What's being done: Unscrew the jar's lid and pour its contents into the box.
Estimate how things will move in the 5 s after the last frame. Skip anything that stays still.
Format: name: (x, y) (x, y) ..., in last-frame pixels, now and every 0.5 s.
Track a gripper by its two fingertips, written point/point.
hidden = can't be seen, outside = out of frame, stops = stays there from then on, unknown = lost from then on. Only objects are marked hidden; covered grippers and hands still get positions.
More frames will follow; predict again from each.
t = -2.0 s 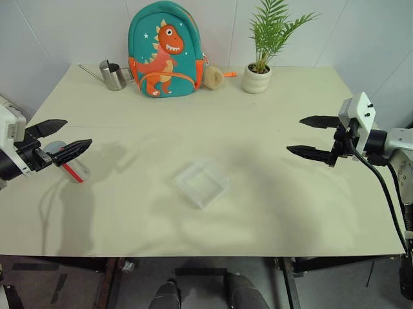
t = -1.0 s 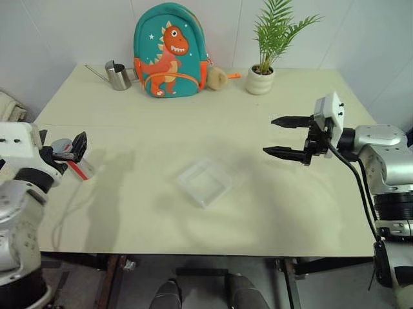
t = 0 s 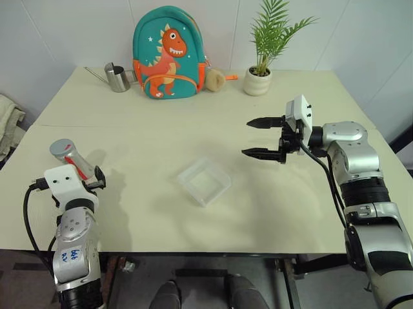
silver jar with red stripe: (74, 161) (74, 161) (74, 161) (73, 160) (72, 159) (113, 152) (166, 147) (201, 146) stops
gray lid with red arrow: (62, 147) (62, 147) (62, 147) (61, 146) (59, 145) (105, 136) (162, 129) (201, 126) stops
left gripper: (56, 169)/(97, 166) (57, 158)/(96, 155) (45, 155)/(79, 151) (48, 155)/(77, 150) (51, 153)/(75, 149) (99, 143)/(119, 145) (158, 135)/(173, 144) (196, 131)/(207, 146) (199, 133)/(209, 149) stops
right gripper: (246, 124)/(241, 151) (245, 124)/(240, 151) (247, 123)/(240, 149) (247, 119)/(240, 146) (248, 116)/(240, 143) (240, 111)/(224, 134) (230, 105)/(204, 125) (219, 109)/(190, 128) (219, 113)/(189, 131) (217, 114)/(188, 132) (212, 113)/(187, 132)

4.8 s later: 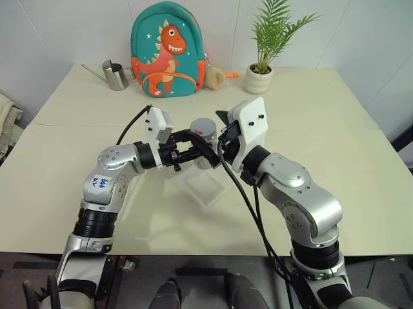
silver jar with red stripe: (204, 147) (203, 149) (203, 156) (202, 162) (199, 164) (198, 163) (198, 162) (198, 161) (196, 161) (199, 161) (201, 161)
gray lid with red arrow: (203, 127) (202, 128) (202, 135) (200, 141) (198, 143) (198, 143) (198, 141) (198, 140) (196, 141) (199, 140) (201, 140)
left gripper: (199, 133)/(209, 149) (198, 133)/(207, 150) (200, 138)/(207, 158) (200, 142)/(205, 165) (198, 143)/(202, 168) (198, 143)/(202, 168) (198, 142)/(203, 165) (199, 142)/(204, 163) (197, 142)/(203, 164) (199, 142)/(204, 164) (201, 142)/(206, 165)
right gripper: (216, 112)/(187, 131) (208, 116)/(187, 134) (202, 122)/(189, 144) (198, 127)/(189, 153) (192, 121)/(182, 154) (190, 114)/(177, 153) (200, 115)/(187, 152) (210, 117)/(196, 152) (225, 118)/(211, 153) (185, 115)/(169, 148) (182, 114)/(167, 146)

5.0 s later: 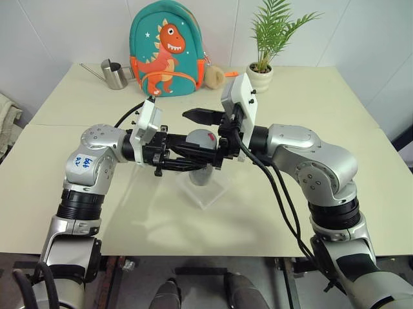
right gripper: (182, 114)/(167, 146) (196, 115)/(182, 148) (211, 117)/(197, 149) (224, 118)/(211, 150) (233, 117)/(220, 149) (221, 114)/(207, 146) (197, 116)/(181, 147) (190, 123)/(174, 153) (195, 126)/(180, 156) (199, 127)/(186, 157) (199, 128)/(188, 158)

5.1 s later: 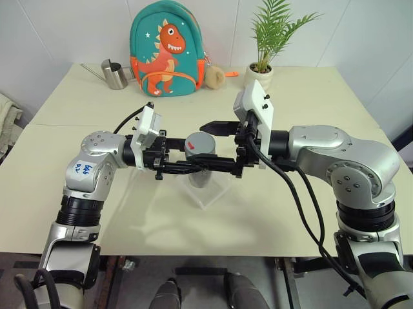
silver jar with red stripe: (200, 164) (200, 164) (199, 162) (199, 164) (198, 165) (179, 145) (167, 120) (180, 114) (209, 124) (218, 130) (221, 131)
gray lid with red arrow: (200, 144) (200, 144) (199, 142) (203, 129) (207, 116) (256, 144) (290, 180) (288, 183) (291, 183) stops
left gripper: (200, 144)/(206, 167) (200, 144)/(206, 167) (200, 144)/(206, 165) (199, 146)/(205, 167) (198, 148)/(204, 168) (177, 130)/(186, 148) (164, 107)/(176, 123) (178, 105)/(189, 117) (212, 132)/(219, 121) (222, 141)/(227, 137) (223, 142)/(228, 142)
right gripper: (199, 129)/(188, 158) (199, 131)/(189, 156) (199, 128)/(190, 151) (203, 116)/(193, 139) (207, 104)/(196, 127) (261, 136)/(245, 150) (297, 173)/(278, 181) (299, 176)/(278, 187) (306, 177)/(291, 199) (311, 174)/(298, 199) (307, 169)/(293, 194)

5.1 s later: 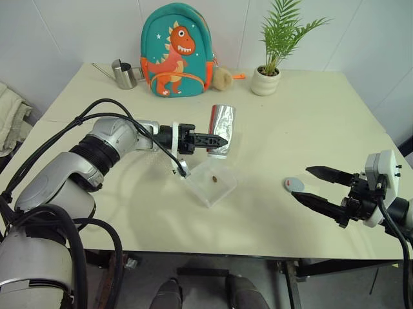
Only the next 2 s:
silver jar with red stripe: (221, 131) (181, 108) (172, 132) (173, 139) (174, 138)
left gripper: (223, 142)/(228, 142) (172, 100)/(190, 112) (162, 122)/(183, 131) (160, 128)/(182, 141) (156, 129)/(176, 142)
right gripper: (305, 169)/(291, 192) (302, 162)/(288, 185) (295, 158)/(284, 182) stops

